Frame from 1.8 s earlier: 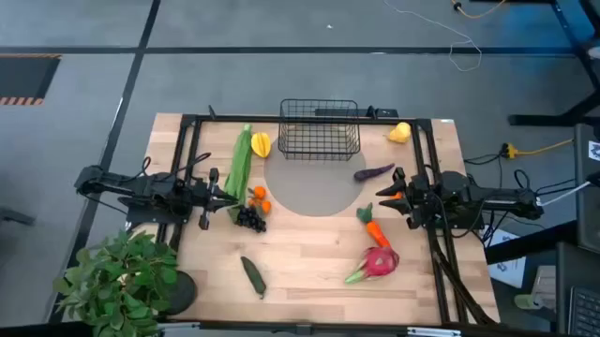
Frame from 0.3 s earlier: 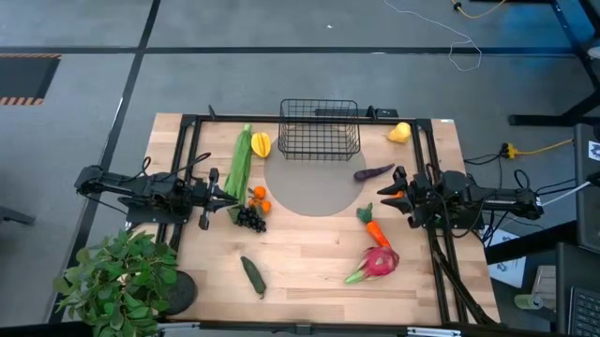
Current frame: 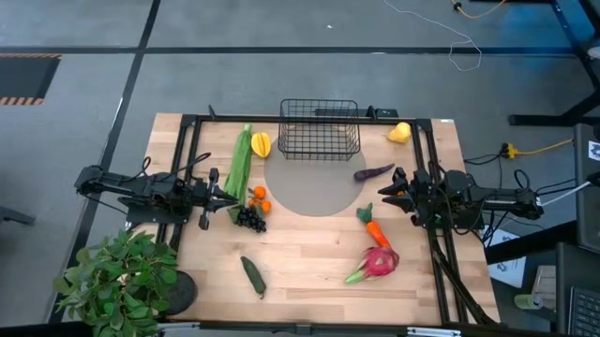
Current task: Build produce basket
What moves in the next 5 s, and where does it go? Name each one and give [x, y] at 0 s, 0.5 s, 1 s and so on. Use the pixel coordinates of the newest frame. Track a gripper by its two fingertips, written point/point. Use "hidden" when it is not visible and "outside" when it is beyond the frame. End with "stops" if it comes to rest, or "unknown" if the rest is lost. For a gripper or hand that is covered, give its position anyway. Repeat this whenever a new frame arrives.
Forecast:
robot's left gripper: [239, 201]/[238, 202] [239, 201]/[238, 202] [239, 200]/[239, 201] [238, 197]/[238, 198] [234, 190]/[234, 192] [234, 185]/[234, 187] stops
robot's right gripper: [382, 200]/[379, 192] [382, 200]/[378, 193] [382, 199]/[379, 192] [395, 174]/[393, 166] [409, 144]/[411, 136] [382, 149]/[388, 142] [392, 152]/[399, 148] [384, 163]/[388, 157] [384, 174]/[386, 167] [380, 176]/[381, 169] [381, 181]/[384, 174]

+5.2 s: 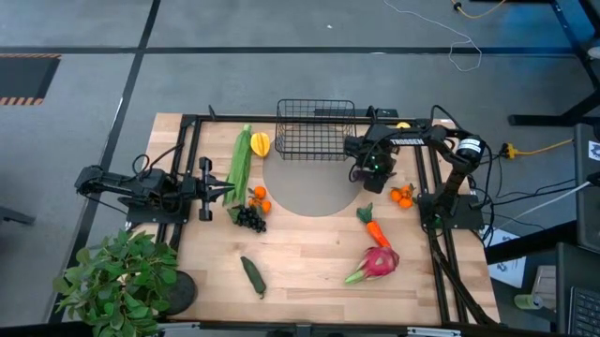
purple eggplant: [374, 175] [372, 175] [372, 175] [372, 175] [371, 175] [371, 175] [370, 174] [367, 171] [325, 152] [319, 114] [306, 139]
robot's right gripper: [385, 182]/[388, 175] [390, 179]/[393, 171] [386, 177]/[390, 171] [379, 181]/[381, 174] [373, 182]/[376, 174] [377, 185]/[381, 171] [375, 183]/[379, 178] [372, 186]/[373, 184] [329, 153]/[329, 151] [330, 121]/[334, 113] [340, 110]/[349, 99]

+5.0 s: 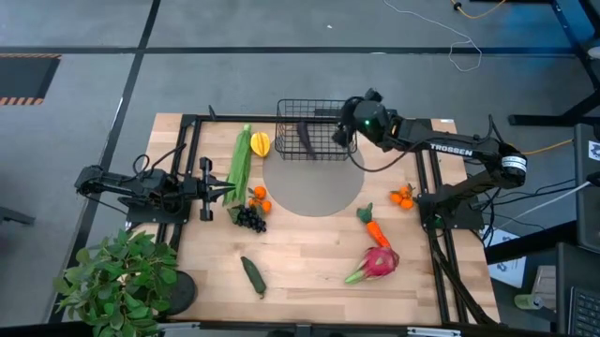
yellow pear: [399, 133] [399, 133] [399, 133] [400, 138] [401, 158] [399, 167] [390, 175] [392, 176] [394, 178] stops
robot's right gripper: [340, 110]/[349, 99] [376, 118]/[387, 111] [387, 123]/[398, 118] [395, 127]/[405, 121] [396, 145]/[406, 139] [390, 152]/[399, 145] [384, 161]/[391, 155] [378, 163]/[384, 155] [382, 167]/[388, 159] [387, 169]/[392, 161] [380, 167]/[387, 159]

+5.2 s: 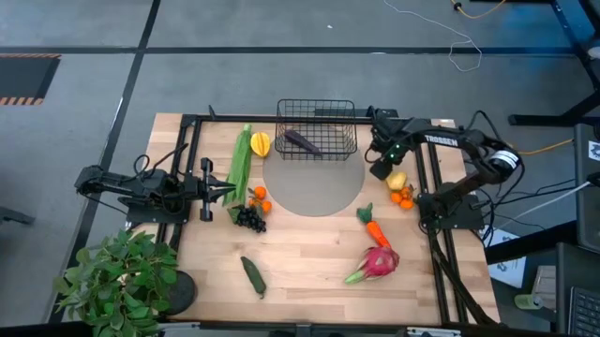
yellow pear: [397, 180] [396, 183] [395, 186] [390, 181] [375, 151] [385, 134] [392, 133] [385, 136] [376, 137] [385, 145] [394, 154]
robot's right gripper: [382, 172]/[388, 165] [382, 178]/[387, 172] [384, 176]/[385, 175] [384, 169]/[384, 169] [378, 146]/[378, 146] [374, 113]/[374, 113] [384, 103]/[389, 98] [369, 117]/[381, 111] [370, 125]/[382, 121] [388, 152]/[400, 147] [390, 149]/[402, 143]

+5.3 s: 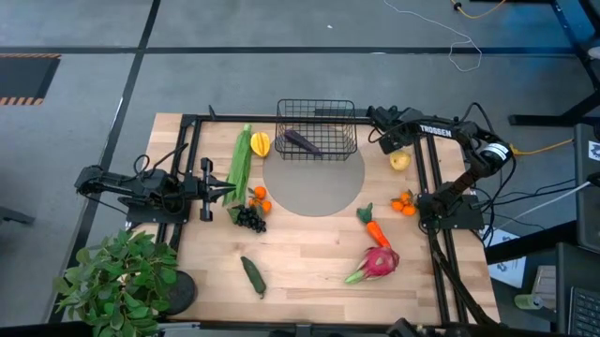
purple eggplant: [302, 142] [302, 142] [302, 142] [302, 142] [302, 142] [302, 142] [302, 142] [302, 142] [302, 142] [301, 142] [315, 137]
yellow pear: [399, 159] hidden hidden [382, 143] hidden [381, 144] [377, 131] [372, 110] [333, 108] [321, 133] [330, 134]
robot's right gripper: [405, 143]/[418, 137] [414, 166]/[427, 160] [384, 154]/[396, 149] [379, 157]/[391, 152] [381, 159]/[390, 156] [384, 159]/[385, 158] [391, 153]/[391, 153] [388, 115]/[388, 115] [342, 98]/[342, 98] [327, 104]/[328, 103] [346, 116]/[351, 110]

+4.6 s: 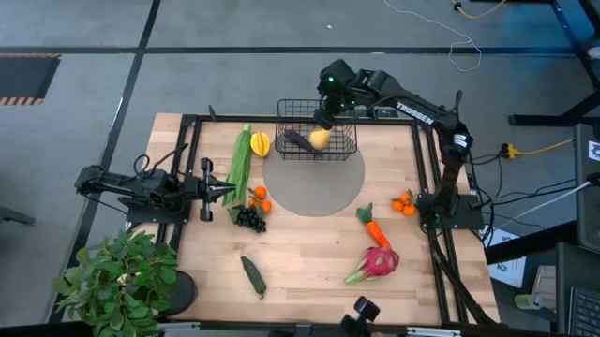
purple eggplant: [301, 142] [314, 138] stops
yellow pear: [320, 139] [332, 135] stops
robot's left gripper: [236, 186]/[236, 187] [236, 186]/[236, 187] [236, 186]/[236, 187] [231, 169]/[232, 171] [230, 170]/[230, 171] [231, 175]/[231, 176] [231, 175]/[231, 177] [232, 173]/[232, 174] [233, 166]/[234, 168] [239, 170]/[240, 171] [239, 169]/[239, 170]
robot's right gripper: [326, 105]/[328, 103] [356, 123]/[361, 118] [362, 140]/[366, 134] [361, 166]/[363, 159] [375, 184]/[378, 178] [369, 198]/[370, 191] [358, 196]/[360, 188] [384, 173]/[389, 166] [398, 188]/[404, 183] [409, 203]/[415, 198] [407, 203]/[412, 198]

